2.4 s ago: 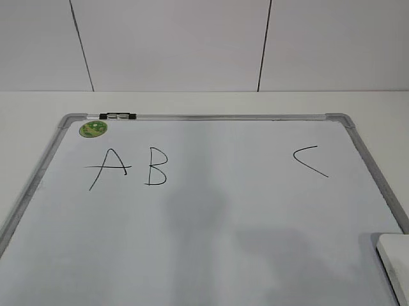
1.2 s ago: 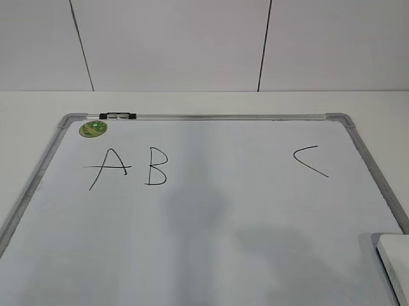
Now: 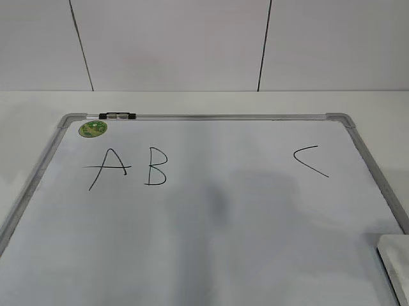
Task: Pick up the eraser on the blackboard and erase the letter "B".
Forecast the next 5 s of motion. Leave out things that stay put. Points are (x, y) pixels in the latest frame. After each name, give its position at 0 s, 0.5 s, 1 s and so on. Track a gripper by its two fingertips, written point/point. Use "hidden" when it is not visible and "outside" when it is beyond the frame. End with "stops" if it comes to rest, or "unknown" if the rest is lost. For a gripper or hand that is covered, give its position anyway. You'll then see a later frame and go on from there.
robot's left gripper: outside/(9, 153) (45, 151)/(59, 152) (46, 163)/(60, 163) (54, 167)/(68, 167) (56, 171)/(69, 171) (63, 171)/(65, 171) stops
robot's right gripper: outside outside outside outside outside outside outside (404, 273)/outside (399, 285)/outside (400, 284)/outside (393, 295)/outside

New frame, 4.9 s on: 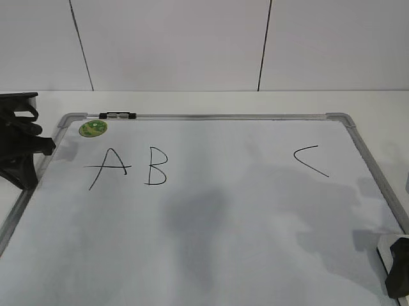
white eraser: (408, 272) (408, 270) (408, 270) (408, 202) (295, 147) (215, 144) (190, 151) (179, 160) (166, 168) (191, 154) (203, 147)
robot's right gripper: (393, 295)/outside (397, 295)/outside (399, 294)/outside (392, 212)/outside (275, 151)/(311, 150) (189, 144)/(217, 136) (159, 165)/(186, 154) (158, 167)/(184, 157) (145, 177)/(171, 162) (171, 162)/(196, 147) (194, 150)/(217, 137)

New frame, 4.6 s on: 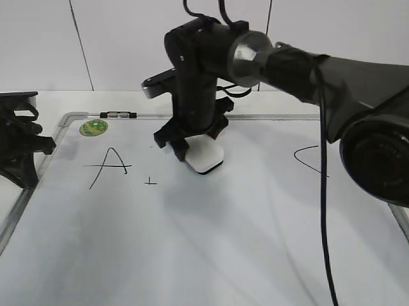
white eraser: (197, 150) (204, 146) (192, 149) (177, 153) (173, 154) (170, 155) (181, 149) (177, 117) (193, 156) (189, 177) (194, 176)
robot's right gripper: (185, 155)/(208, 141) (191, 152)/(214, 138) (153, 163)/(177, 148) (155, 160)/(180, 147) (176, 149)/(200, 140) (140, 167)/(166, 155) (177, 148)/(201, 139) (158, 109)/(187, 102) (180, 170)/(207, 158) (170, 180)/(196, 167) (140, 207)/(167, 189)

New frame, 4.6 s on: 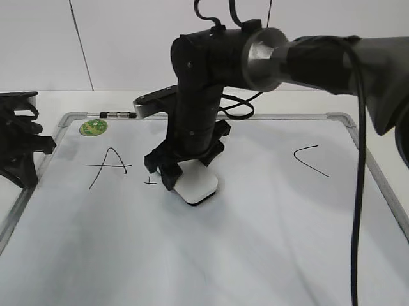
white eraser: (188, 178) (195, 176) (203, 173) (205, 173) (200, 177) (207, 174) (234, 145) (246, 116) (316, 153) (375, 187) (381, 192)
robot's right gripper: (168, 182)/(194, 168) (141, 208)/(168, 189) (178, 185)/(204, 172) (177, 187)/(203, 173) (117, 238)/(148, 215) (201, 175)/(227, 165) (199, 153)/(226, 147) (219, 111)/(248, 109) (304, 142)/(338, 144) (346, 182)/(382, 186) (358, 193)/(394, 196)

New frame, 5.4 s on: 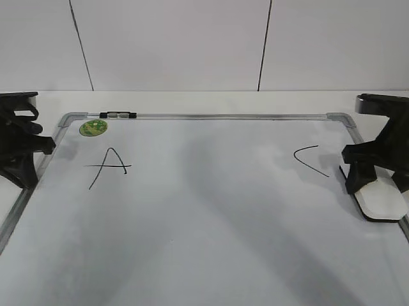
robot's left gripper: (63, 172)/(65, 172) (64, 172)/(66, 172) (64, 172)/(66, 172) (63, 172)/(66, 172) (53, 170)/(68, 171) (29, 132)/(46, 133) outside outside outside stops
robot's right gripper: (352, 191)/(387, 193) (353, 192)/(388, 193) (350, 189)/(392, 191) (355, 157)/(393, 160) (350, 148)/(385, 152) (368, 113)/(406, 118) outside outside outside stops

